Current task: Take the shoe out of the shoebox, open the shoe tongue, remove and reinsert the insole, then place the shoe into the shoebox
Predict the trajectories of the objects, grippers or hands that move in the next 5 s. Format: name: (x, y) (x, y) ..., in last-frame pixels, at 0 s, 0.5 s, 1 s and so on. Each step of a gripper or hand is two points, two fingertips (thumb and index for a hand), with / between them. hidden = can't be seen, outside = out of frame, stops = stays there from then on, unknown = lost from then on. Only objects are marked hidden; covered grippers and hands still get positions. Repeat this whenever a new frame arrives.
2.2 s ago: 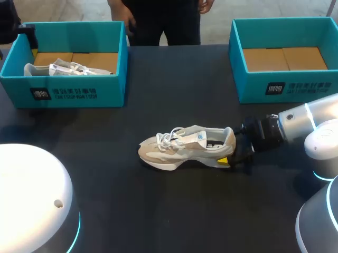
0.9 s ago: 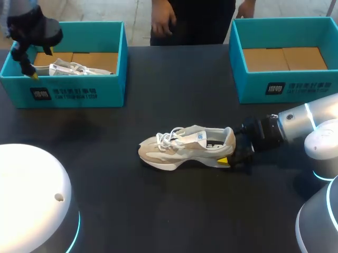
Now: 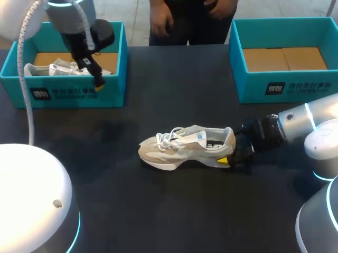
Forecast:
hand on the right: (204, 4)/(210, 14) (205, 12)/(208, 18) (187, 2)/(193, 5) (195, 8)/(197, 13) (204, 15)/(201, 22) (247, 17)/(250, 23) (234, 17)/(236, 23) outside outside (237, 16)/(240, 23) (239, 17)/(242, 23)
robot's left gripper: (83, 69)/(99, 88) (77, 72)/(103, 81) (89, 87)/(119, 90) (111, 97)/(142, 98) (132, 109)/(163, 110) (157, 120)/(188, 121) (171, 130)/(201, 132) (178, 130)/(207, 130) (187, 133)/(215, 135) (181, 138)/(208, 140) (176, 138)/(202, 141)

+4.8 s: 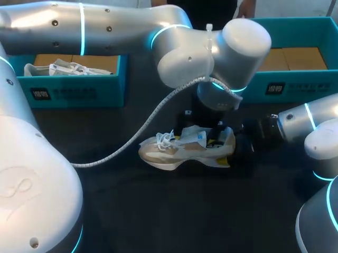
hand on the left: outside outside outside (170, 27)/(165, 38) outside (172, 30)/(167, 40) (173, 31)/(168, 41) (173, 30)/(168, 40) outside (160, 41)/(152, 51) (164, 40)/(157, 50)
robot's left gripper: (178, 139)/(205, 141) (168, 137)/(195, 140) (169, 137)/(186, 137) (183, 135)/(185, 134) (167, 131)/(168, 131) (149, 140)/(150, 140) (138, 147)/(153, 145) (139, 141)/(167, 141) (153, 126)/(180, 135) (180, 105)/(193, 117) (204, 118)/(204, 118)

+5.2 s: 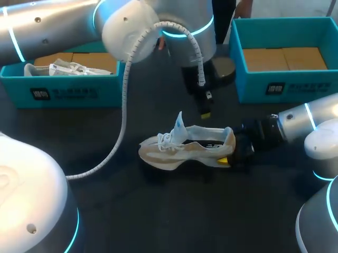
hand on the left: (167, 39)/(161, 50) (167, 39)/(161, 50) (168, 37)/(161, 48) (172, 27)/(165, 40) (172, 27)/(164, 41) (172, 27)/(163, 41) (172, 28)/(163, 42) (172, 28)/(162, 45) (172, 29)/(163, 46) (173, 30)/(162, 46) outside
robot's left gripper: (206, 116)/(206, 117) (206, 116)/(207, 116) (204, 123)/(204, 123) (214, 136)/(214, 137) (207, 140)/(207, 141) (208, 148)/(208, 148) (206, 148)/(206, 154) (205, 146)/(205, 156) (205, 151)/(205, 152) (202, 145)/(202, 146) (196, 140)/(196, 140)

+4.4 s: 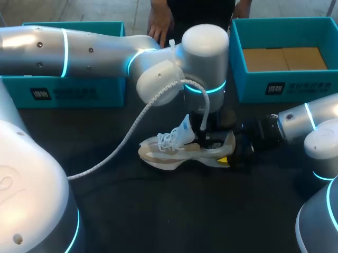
black and blue insole: (190, 148) (191, 144) (192, 141) (196, 141) (200, 140) (201, 141) (201, 142) (201, 142) (203, 138) stops
hand on the left: (173, 30)/(162, 46) outside outside outside outside outside outside (213, 124)/(219, 128) (214, 119)/(222, 122) (210, 106)/(217, 108) outside
hand on the right: (233, 20)/(236, 26) (234, 19)/(237, 25) (235, 18)/(238, 25) (236, 18)/(238, 25) (236, 18)/(238, 25) outside outside outside outside outside (218, 13)/(217, 20)
robot's left gripper: (203, 148)/(203, 149) (197, 141)/(197, 141) (198, 136)/(198, 136) (205, 131)/(205, 132) (212, 127)/(211, 135) (211, 125)/(210, 132) (210, 123)/(208, 131) (207, 126)/(206, 134) (207, 127)/(206, 135) (205, 125)/(204, 134) (210, 123)/(211, 134)

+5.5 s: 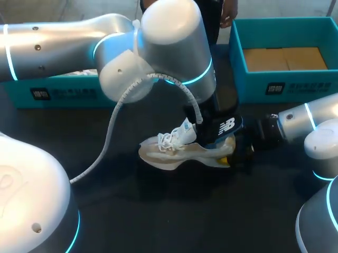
robot's left gripper: (208, 128)/(211, 142) (211, 125)/(215, 139) (210, 124)/(219, 148) (210, 124)/(219, 148) (208, 121)/(218, 147) (209, 123)/(221, 148) (210, 122)/(223, 145) (208, 121)/(220, 141) (211, 127)/(216, 135) (216, 133)/(217, 134) (216, 133)/(216, 134)

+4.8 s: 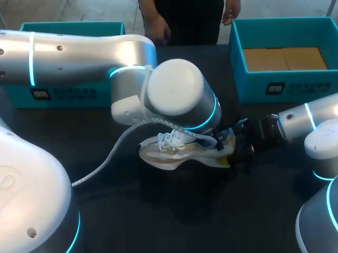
black and blue insole: (206, 138) (208, 139) (209, 140) (211, 141) (212, 142) (212, 142) (212, 141) (214, 139) (223, 129) (233, 113) (241, 95)
hand on the left: (170, 37)/(165, 44) (159, 28)/(155, 36) (148, 19)/(145, 27) (120, 9)/(117, 16) (119, 6)/(116, 12) (149, 7)/(146, 14) (154, 24)/(152, 31) (160, 35)/(157, 44) (161, 37)/(159, 45) outside outside
hand on the right: (224, 18)/(223, 24) (215, 15)/(215, 21) (206, 12)/(208, 18) (189, 6)/(192, 11) (187, 2)/(189, 7) (213, 3)/(214, 8) (213, 11)/(214, 17) (214, 10)/(214, 16) (216, 13)/(216, 19) (215, 13)/(217, 19) (219, 10)/(220, 17)
robot's left gripper: (217, 133)/(217, 134) (217, 136)/(217, 137) (219, 136)/(220, 139) (212, 124)/(222, 145) (216, 126)/(222, 143) (217, 129)/(222, 144) (220, 136)/(221, 140) (224, 135)/(224, 137) (235, 123)/(235, 125) (245, 106)/(246, 108) (251, 87)/(251, 89)

